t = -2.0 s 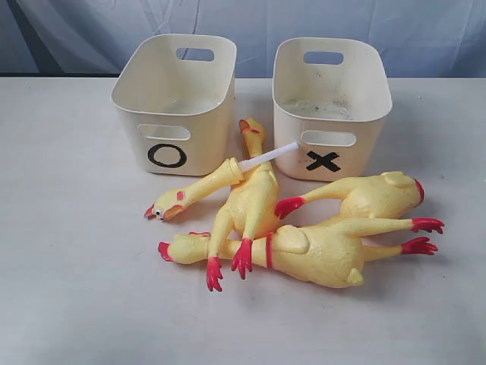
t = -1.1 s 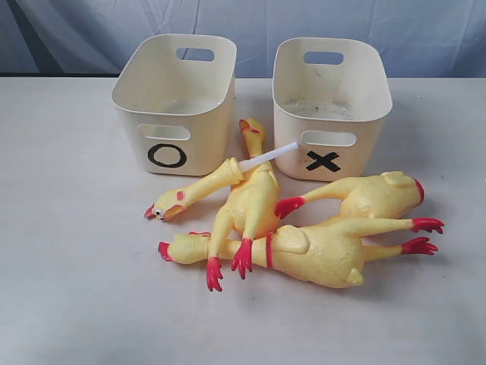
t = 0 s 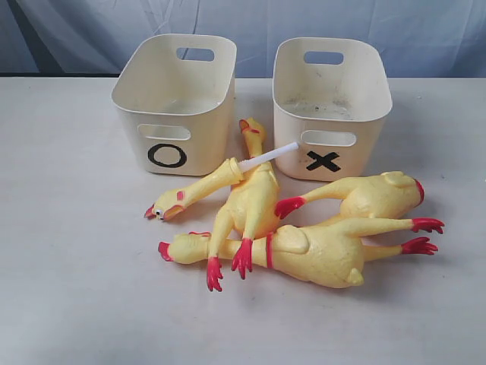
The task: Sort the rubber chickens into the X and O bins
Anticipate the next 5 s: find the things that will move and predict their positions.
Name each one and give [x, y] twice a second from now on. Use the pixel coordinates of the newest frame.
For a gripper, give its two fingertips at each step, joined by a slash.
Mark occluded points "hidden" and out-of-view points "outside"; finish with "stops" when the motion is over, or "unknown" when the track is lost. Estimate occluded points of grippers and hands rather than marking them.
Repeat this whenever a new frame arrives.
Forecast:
robot's right gripper: outside outside [355, 157]/[355, 157] [364, 212]/[364, 212] [381, 220]/[394, 193] [392, 262]/[394, 237] [393, 241]/[396, 204] [380, 218]/[382, 183] [387, 238]/[388, 203] [384, 257]/[386, 218] [389, 260]/[390, 247]

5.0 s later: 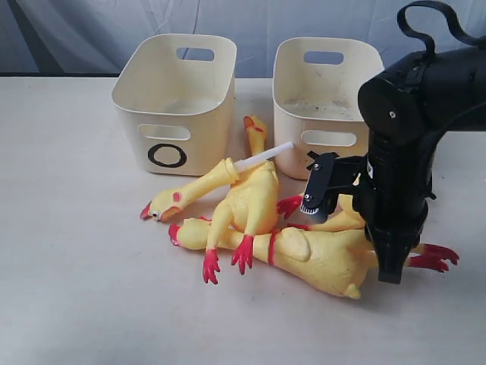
large yellow rubber chicken: [313, 255] [308, 255] [337, 254] [348, 287] [309, 318] [265, 221] [222, 19] [212, 4] [188, 4] [186, 21] [198, 44]
rubber chicken head with white tube: [203, 186] [185, 189] [182, 191] stops
small yellow rubber chicken: [248, 198] [235, 201] [243, 200] [253, 195] stops
robot's right gripper: [389, 260]/[390, 247] [345, 249]/[349, 237] [410, 235]/[413, 221] [432, 332]/[434, 316] outside/[404, 363] [342, 238]/[346, 221] outside [220, 2]/[231, 6] outside [181, 44]/[190, 47] [199, 63]/[207, 66]

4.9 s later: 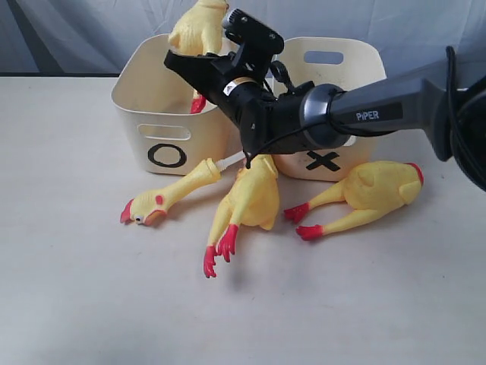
large yellow rubber chicken: [200, 34] [193, 84] [194, 80] stops
rubber chicken head with white tube: [180, 189] [180, 189] [180, 189] [180, 189] [180, 189] [180, 189] [180, 191] [178, 195] [176, 196] [177, 198] [179, 201]
robot's right gripper: [200, 62]/[208, 65] [189, 63]/[208, 70] [221, 152]/[241, 141] [266, 232]/[276, 215] [180, 163]/[182, 123] [199, 206]/[189, 174] [194, 199]/[189, 186] [201, 206]/[201, 205] [161, 213]/[152, 183] [164, 217]/[156, 190] [171, 232]/[162, 198]

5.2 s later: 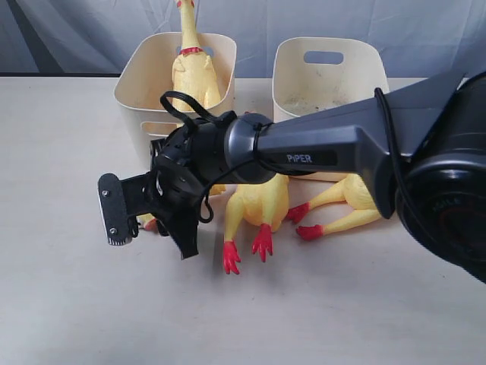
rubber chicken head with white tube: [179, 202] [181, 198] [174, 157] [193, 68] [304, 4] [300, 11] [314, 44] [308, 69] [308, 76] [308, 87] [313, 94]
robot's right gripper: [171, 232]/[163, 201] [170, 228]/[168, 205] [141, 201]/[144, 177] [125, 0]/outside outside outside [291, 15]/[304, 11] [291, 57]/[303, 54] [289, 59]/[309, 53] [311, 35]/[338, 23] [329, 72]/[354, 56]

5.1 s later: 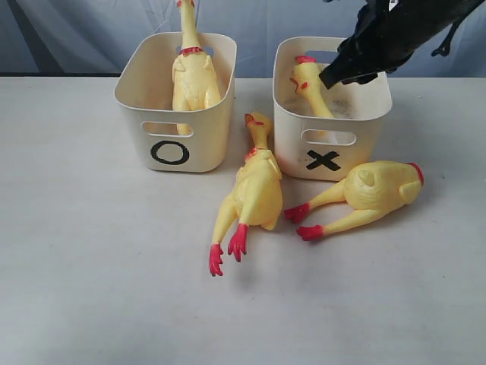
headless rubber chicken body: [368, 195] [368, 195] [368, 195] [368, 195] [368, 195] [370, 198] [375, 222] [302, 188] [283, 62] [308, 12] [321, 78]
robot's right gripper: [342, 77]/[365, 62] [377, 146]/[407, 124] [352, 178]/[384, 157] [353, 187]/[383, 166] [357, 189]/[387, 167] [363, 185]/[377, 176] [380, 206]/[392, 200] [307, 200]/[315, 197] [290, 15]/[299, 14] outside [321, 49]/[340, 51]

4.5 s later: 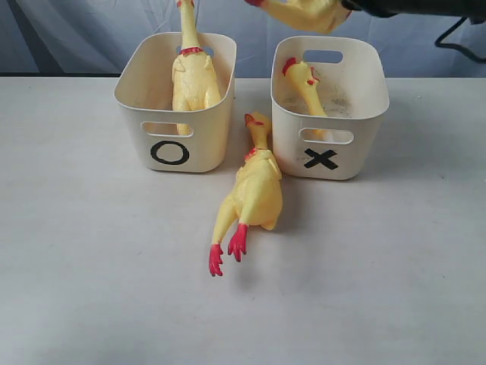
headless rubber chicken body: [308, 8] [321, 74] [327, 105] stops
small yellow rubber chicken: [252, 195] [252, 195] [250, 195] [246, 196] [243, 196] [240, 196] [239, 195] [238, 195] [238, 195] [239, 195] [243, 199]
robot's right gripper: outside [323, 50]/[337, 51] [260, 83]/[288, 88] [250, 172]/[279, 177] [222, 216]/[251, 218] [214, 212]/[243, 217] [201, 216]/[230, 222] [194, 206]/[223, 215] [186, 208]/[216, 215] [194, 218]/[224, 224] [209, 239]/[215, 240]

